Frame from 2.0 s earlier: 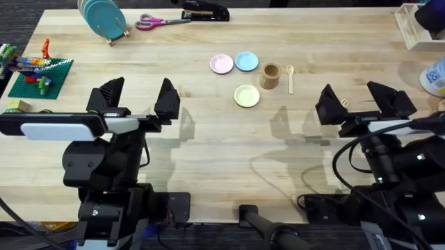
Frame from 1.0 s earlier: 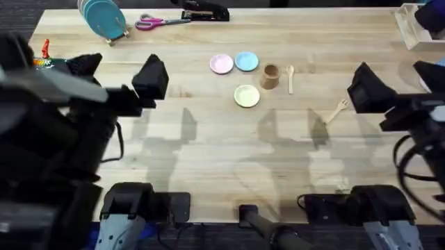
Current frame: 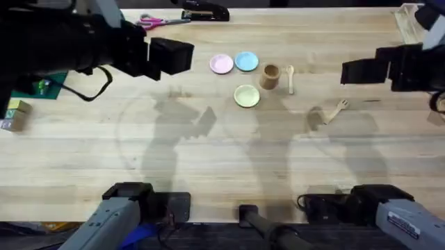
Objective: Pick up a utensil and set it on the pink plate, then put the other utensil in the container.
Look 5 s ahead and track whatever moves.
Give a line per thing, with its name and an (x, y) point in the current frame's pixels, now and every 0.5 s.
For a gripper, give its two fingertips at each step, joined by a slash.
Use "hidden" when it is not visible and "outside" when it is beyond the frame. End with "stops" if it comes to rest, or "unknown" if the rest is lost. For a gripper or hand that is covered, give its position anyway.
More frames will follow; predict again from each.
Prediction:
left gripper: (145, 31)/(194, 46) (153, 33)/(197, 49) (167, 35)/(205, 57) (173, 36)/(208, 59) stops
right gripper: (341, 78)/(382, 70) (341, 80)/(381, 71) (342, 85)/(385, 77) (352, 76)/(399, 77) (347, 78)/(390, 82) (339, 89)/(379, 100) (333, 91)/(369, 108) (320, 106)/(349, 127) (322, 108)/(343, 125) (330, 111)/(335, 116) (335, 112)/(339, 117)

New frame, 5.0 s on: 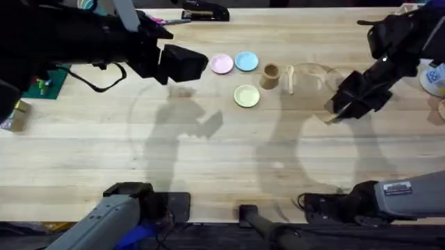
wooden fork: (339, 112) (347, 71) (303, 35) (261, 28) (220, 37) (220, 47) (220, 56) stops
right gripper: (335, 112)/(339, 117) (342, 72)/(346, 74) (300, 33)/(305, 33) (258, 28)/(263, 27) (217, 39)/(222, 37) (217, 48)/(222, 46) (218, 58)/(222, 55) (213, 65)/(225, 57) (209, 64)/(228, 50) (216, 49)/(235, 32) (234, 31)/(252, 11)

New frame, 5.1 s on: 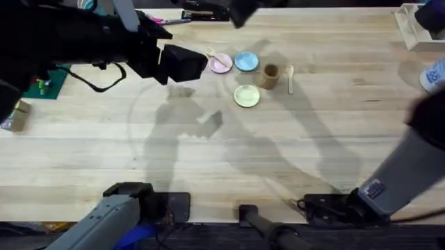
wooden cup: (270, 76) (270, 76) (270, 76) (270, 76) (270, 76) (270, 76) (268, 77) (266, 77) (262, 76) stops
left gripper: (173, 36)/(208, 59) (173, 36)/(208, 59) (179, 33)/(211, 63) (195, 27)/(219, 68) stops
right gripper: (237, 28)/(255, 7) (288, 45)/(311, 17) (316, 60)/(339, 28) (311, 60)/(343, 46) (297, 60)/(334, 60) (284, 67)/(320, 67) (283, 71)/(317, 71) (281, 75)/(314, 75) (279, 77)/(310, 78) (279, 77)/(307, 79) (282, 78)/(306, 79)

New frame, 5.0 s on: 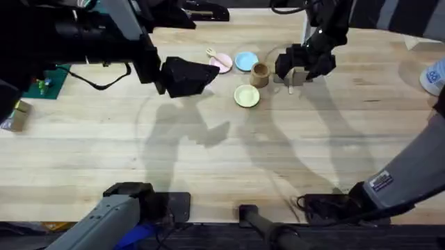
wooden spoon: (291, 78) (291, 78) (295, 78) (296, 78) (299, 72) (308, 55) (306, 38) (300, 24) (296, 21) (292, 17) (287, 16)
right gripper: (282, 78)/(306, 79) (287, 79)/(302, 80) (291, 79)/(298, 80) (293, 79)/(298, 80) (296, 73)/(301, 73) (305, 56)/(310, 57) (303, 39)/(308, 38) (298, 24)/(302, 21) (295, 20)/(298, 17) (291, 16)/(293, 13) (286, 15)/(288, 12)

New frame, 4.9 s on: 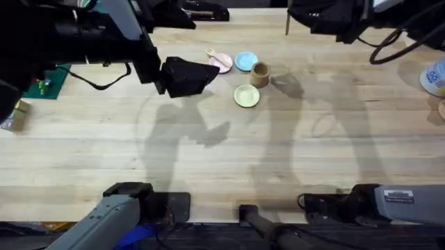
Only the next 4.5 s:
wooden spoon: (289, 14) (281, 25) (273, 38) (264, 49) (262, 55) (259, 59) (256, 63) stops
right gripper: (288, 12)/(289, 9) (280, 27)/(281, 24) (272, 41)/(273, 38) (264, 52)/(264, 49) (261, 57)/(262, 53) (258, 63)/(260, 55) (254, 69)/(258, 57) (255, 76)/(259, 49) (259, 63)/(268, 36) (276, 64)/(289, 35)

